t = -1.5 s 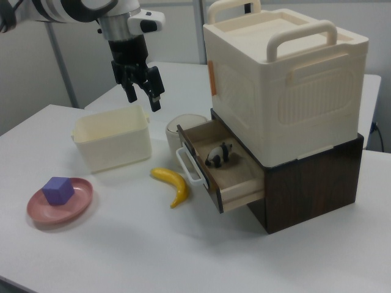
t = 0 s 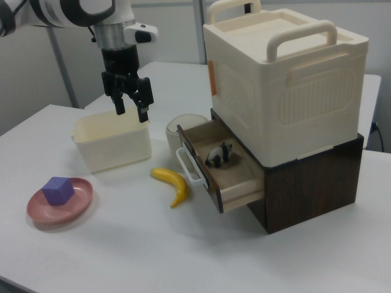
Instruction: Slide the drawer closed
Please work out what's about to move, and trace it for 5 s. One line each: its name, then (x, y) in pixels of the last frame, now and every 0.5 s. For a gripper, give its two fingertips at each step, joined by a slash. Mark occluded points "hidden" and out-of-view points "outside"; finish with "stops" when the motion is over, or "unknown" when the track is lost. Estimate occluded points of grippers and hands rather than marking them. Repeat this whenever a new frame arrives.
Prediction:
wooden drawer with white handle: (220, 165) (220, 165) (220, 165) (220, 165) (227, 163) (234, 160) (251, 155) (259, 153) stops
toy panda: (219, 154) (219, 154) (219, 154) (219, 154) (224, 153) (229, 152) (237, 151) hidden hidden hidden hidden
gripper: (144, 122)/(123, 115) (136, 144)/(130, 141) (131, 166)/(130, 166) (146, 185)/(146, 185) (169, 194)/(169, 193) (196, 185)/(196, 185) (218, 178)/(218, 178) (228, 177)/(228, 177) (232, 174)/(232, 174) (198, 167)/(198, 167) (153, 136)/(153, 136)

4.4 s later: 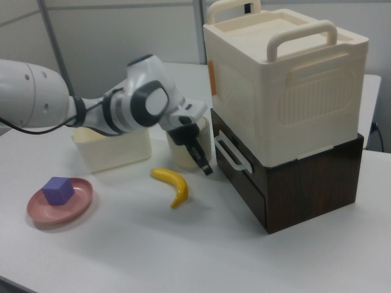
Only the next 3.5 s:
gripper: (212, 174)/(212, 174) (165, 145)/(165, 145) (124, 108)/(124, 108) (129, 113)/(120, 109) (151, 110)/(128, 104) (151, 110)/(126, 105) (148, 113)/(123, 109) (146, 111)/(122, 105)

